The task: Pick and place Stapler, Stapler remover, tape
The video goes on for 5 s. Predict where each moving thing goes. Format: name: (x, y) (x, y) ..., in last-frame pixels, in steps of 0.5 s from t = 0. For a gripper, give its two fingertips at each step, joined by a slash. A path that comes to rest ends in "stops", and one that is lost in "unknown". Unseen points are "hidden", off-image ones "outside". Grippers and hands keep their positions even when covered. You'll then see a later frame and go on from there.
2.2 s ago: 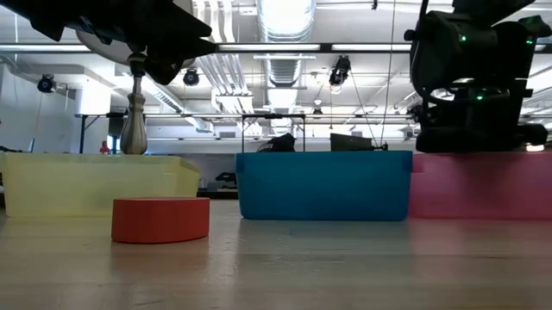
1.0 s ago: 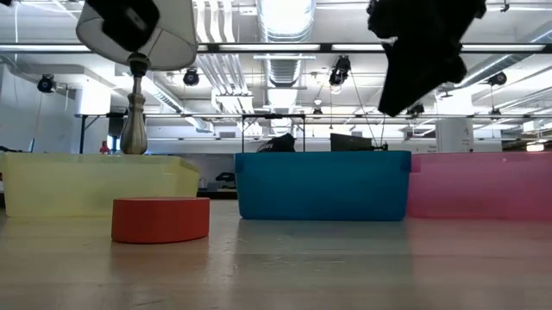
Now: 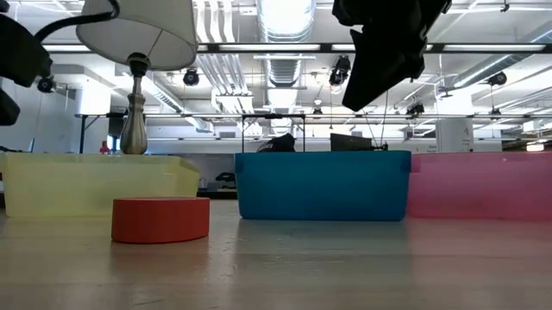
blue tape roll: hidden hidden (2, 212) (3, 211) (19, 199) (93, 140) (171, 86) (248, 43) (252, 38) (252, 35) (254, 33)
robot's left gripper: outside outside outside outside outside (4, 189)/outside (201, 85)/(198, 84) (255, 46)/(254, 45) (257, 44)/(258, 44) (258, 40)/(260, 41) (264, 34)/(266, 34)
robot's right gripper: (346, 105)/(352, 108) (347, 105)/(352, 108) (346, 104)/(351, 107) (344, 103)/(350, 107) (344, 103)/(350, 107) (341, 102)/(348, 106) (295, 61)/(299, 71) (281, 31)/(282, 47) (265, 13)/(272, 34) (258, 10)/(268, 30) (257, 8)/(269, 29)

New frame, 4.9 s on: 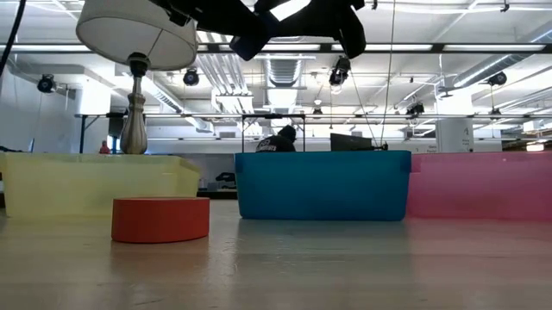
blue tape roll: (254, 34) (258, 28) (260, 32) (265, 40) (296, 54) (397, 113) (437, 171) (451, 183) (459, 186) (452, 189) (446, 189)
robot's left gripper: (263, 35)/(265, 35) (270, 21)/(273, 20) (270, 26)/(275, 23) (267, 27)/(277, 23) (264, 36)/(274, 31) stops
robot's right gripper: (258, 10)/(269, 30) (259, 5)/(270, 25) (261, 11)/(271, 26) (264, 17)/(274, 31) (286, 34)/(296, 45) (393, 98)/(405, 102) (432, 162)/(444, 165) (438, 173)/(450, 176) (450, 176)/(463, 177) (428, 166)/(439, 166) (417, 172)/(429, 174)

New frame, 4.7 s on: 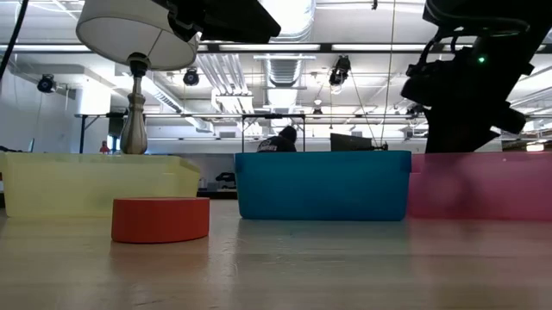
blue tape roll: (449, 189) (444, 189) (456, 195) (453, 195) (453, 197) (458, 198) (443, 206) stops
robot's left gripper: (265, 40)/(275, 32) (265, 40)/(275, 33) (265, 41)/(275, 34) (269, 42)/(276, 32) (268, 46)/(275, 36) (268, 46)/(274, 37) (268, 46)/(274, 36) (268, 46)/(274, 36) (268, 46)/(274, 36) (206, 97)/(180, 81) (185, 179)/(164, 178)
robot's right gripper: (425, 169)/(435, 170) (427, 178)/(439, 179) (456, 175)/(470, 173) (440, 166)/(451, 166) (416, 166)/(424, 168) (451, 172)/(458, 172) (428, 176)/(429, 176) (449, 172)/(449, 172) (403, 152)/(403, 152) (377, 109)/(377, 109) (358, 90)/(359, 90)

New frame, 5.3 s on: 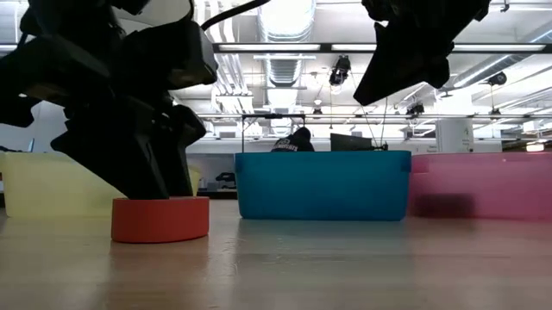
red tape roll: (160, 220) (152, 214) (212, 163) (232, 126) (252, 89) (260, 73) (259, 69) (259, 63) (265, 56) (271, 52) (272, 54)
robot's left gripper: (185, 211)/(164, 216) (186, 213)/(173, 217) (224, 164)/(223, 165) (254, 75)/(256, 76) (258, 61)/(261, 63) (257, 61)/(261, 63) (255, 59)/(259, 61) (255, 54)/(258, 55) (259, 47)/(263, 47) (265, 43)/(269, 43) (265, 44)/(269, 43)
robot's right gripper: (357, 98)/(360, 101) (332, 91)/(338, 97) (306, 60)/(311, 75) (290, 41)/(301, 64) (276, 44)/(287, 67) (278, 45)/(289, 67) (278, 43)/(290, 65) (279, 41)/(290, 64) (277, 37)/(288, 60) stops

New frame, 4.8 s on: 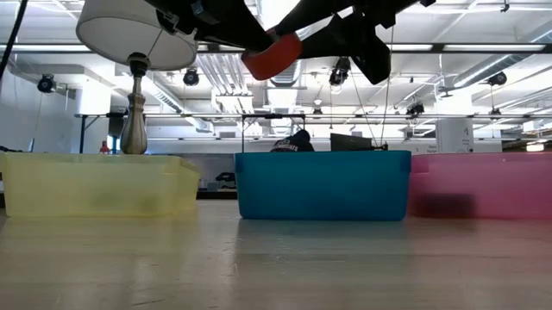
red tape roll: (272, 53) (272, 56) (311, 79) (357, 106) (433, 147) (509, 189) (506, 186) (503, 190) (499, 191) (492, 192) (485, 193)
robot's left gripper: (265, 43)/(269, 43) (265, 44)/(272, 43) (262, 45)/(275, 43) (257, 56)/(269, 56) (256, 59)/(269, 58) stops
robot's right gripper: (277, 39)/(286, 56) (279, 42)/(287, 59) (302, 67)/(310, 79) (362, 84)/(370, 93) (475, 133)/(487, 135) (484, 178)/(497, 184) (467, 159)/(483, 168) (433, 119)/(446, 134) (431, 136)/(442, 148) (413, 131)/(427, 141) (415, 140)/(429, 151)

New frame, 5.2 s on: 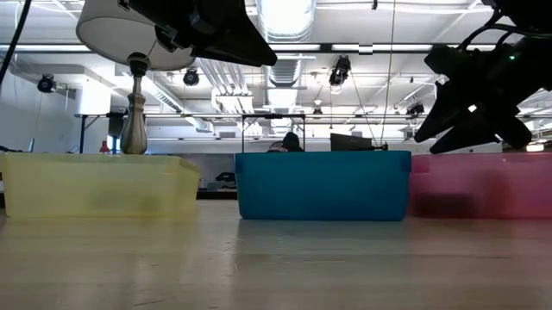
blue tape roll: (442, 206) (451, 206) (459, 207) stops
red tape roll: (483, 193) (488, 194) (492, 194) (493, 196) (492, 199) stops
robot's left gripper: (258, 62)/(271, 60) (260, 62)/(272, 60) (259, 63)/(271, 61) (259, 63)/(271, 61) (259, 63)/(272, 61) (259, 63)/(272, 61) (259, 48)/(265, 46) (199, 17)/(199, 17) (174, 24)/(174, 24) outside (122, 6)/(121, 4)
robot's right gripper: (415, 140)/(429, 151) (461, 167)/(474, 180) (476, 173)/(493, 180) (467, 159)/(483, 165) (474, 163)/(491, 165) (464, 157)/(480, 161) (412, 96)/(418, 102) (398, 81)/(398, 81) (398, 81)/(398, 81) (406, 84)/(406, 84) (419, 32)/(419, 32)

